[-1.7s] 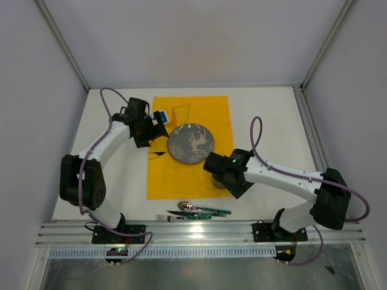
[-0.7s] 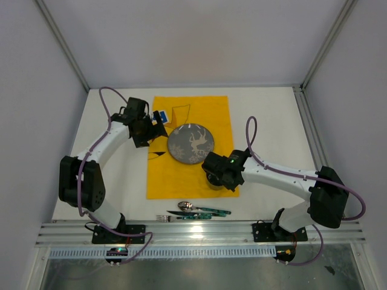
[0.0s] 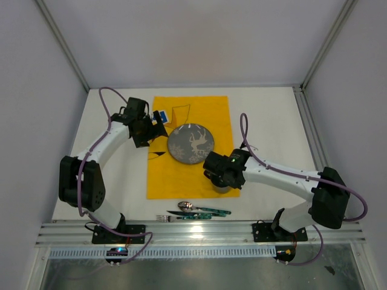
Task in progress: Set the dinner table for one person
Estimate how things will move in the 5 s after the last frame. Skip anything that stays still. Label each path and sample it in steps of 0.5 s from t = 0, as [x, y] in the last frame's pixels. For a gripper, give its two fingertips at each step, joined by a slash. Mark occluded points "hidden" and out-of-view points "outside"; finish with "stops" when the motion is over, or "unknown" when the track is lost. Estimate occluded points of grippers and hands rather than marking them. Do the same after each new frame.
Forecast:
robot's right gripper: [233, 181]/[233, 181] [239, 180]/[240, 180] [237, 175]/[237, 175] [232, 174]/[232, 174] [232, 174]/[232, 174] [230, 174]/[237, 177] [233, 181]/[241, 183] [232, 180]/[234, 181] stops

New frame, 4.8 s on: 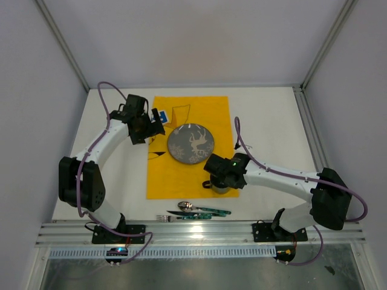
dark green mug: [219, 181] [219, 178] [219, 175] stops
robot's right gripper: [232, 181]/[233, 181] [231, 177]/[232, 177] [230, 176]/[231, 176] [231, 173]/[232, 173] [228, 172]/[236, 175] [228, 171]/[243, 177] [209, 180]/[225, 176] [197, 194]/[208, 182] [196, 208]/[204, 195] [199, 216]/[205, 204] [201, 215]/[206, 205]

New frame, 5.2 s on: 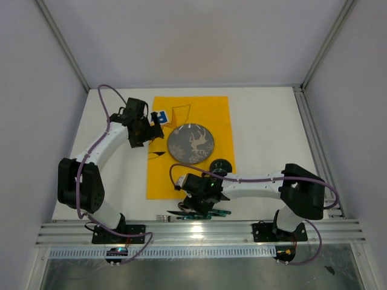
green-handled spoon: [203, 208] [203, 207] [203, 206] [201, 204] [195, 198] [178, 192] [175, 189] stops
green-handled knife: [196, 214] [201, 210] [204, 209] stops
robot's left gripper: [144, 145]/[162, 137] [143, 145]/[162, 137] [143, 145]/[162, 137] [145, 144]/[163, 136] [145, 144]/[164, 137] [146, 141]/[164, 133] [144, 140]/[162, 132] [143, 141]/[162, 132] [147, 163]/[165, 152] [163, 179]/[178, 165] [176, 187]/[190, 173]
robot's right gripper: [201, 214]/[206, 204] [203, 211]/[206, 205] [204, 209]/[206, 207] [203, 205]/[205, 203] [199, 200]/[201, 198] [176, 190]/[177, 188] [174, 193]/[175, 191] [174, 190]/[182, 181] [190, 150]/[205, 143] [210, 133]/[226, 128] [212, 138]/[228, 132]

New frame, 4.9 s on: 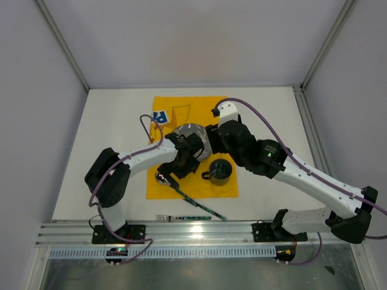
robot's left gripper: [178, 186]/[192, 172] [166, 199]/[180, 184] [174, 197]/[186, 185] [180, 193]/[185, 188] [179, 196]/[185, 189] [179, 196]/[181, 193] [182, 192]/[184, 190] [184, 191]/[186, 190] [179, 195]/[189, 188] [180, 192]/[188, 185] [179, 192]/[187, 186]
robot's right gripper: [212, 138]/[228, 131] [210, 141]/[226, 135] [215, 141]/[230, 135] [217, 145]/[232, 139] [220, 146]/[235, 140] [221, 148]/[236, 142] [222, 151]/[237, 145] [223, 152]/[238, 147] [225, 155]/[240, 149] [227, 155]/[242, 149] [229, 154]/[243, 149]

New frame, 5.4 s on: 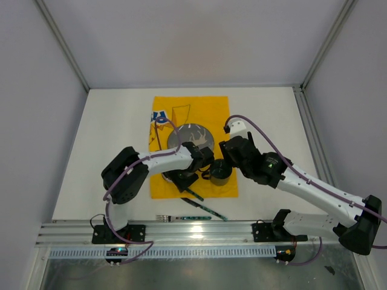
green-handled spoon: [182, 185] [182, 185] [183, 180] [185, 175] [183, 171] [178, 170] [176, 172] [178, 176] [178, 180] [179, 183] [179, 185]
robot's left gripper: [180, 191]/[187, 185] [183, 188]/[188, 184] [185, 187]/[186, 186] [187, 181]/[188, 180] [182, 172]/[184, 172] [174, 172]/[176, 172] [169, 175]/[171, 176] [171, 178]/[173, 179] [175, 186]/[176, 187] [171, 179]/[185, 192] [169, 166]/[187, 178]
robot's right gripper: [229, 154]/[243, 149] [229, 155]/[243, 149] [229, 157]/[243, 151] [228, 159]/[243, 153] [227, 158]/[241, 152] [223, 155]/[237, 149] [222, 156]/[236, 150] [224, 157]/[237, 150] [225, 160]/[238, 152] [229, 163]/[242, 155] [227, 158]/[241, 151]

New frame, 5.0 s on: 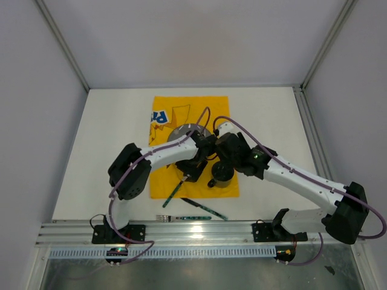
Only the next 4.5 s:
robot's left gripper: [169, 168]/[186, 180] [168, 157]/[190, 149] [167, 179]/[182, 161] [162, 167]/[176, 148] [144, 160]/[157, 139] [162, 176]/[183, 171] [163, 186]/[185, 188] [159, 192]/[182, 194] [163, 195]/[184, 199] [165, 187]/[185, 193]
robot's right gripper: [228, 159]/[241, 152] [218, 153]/[231, 147] [219, 156]/[232, 149] [198, 162]/[206, 150] [189, 179]/[192, 165] [200, 155]/[211, 142] [202, 158]/[213, 145] [201, 150]/[213, 138] stops

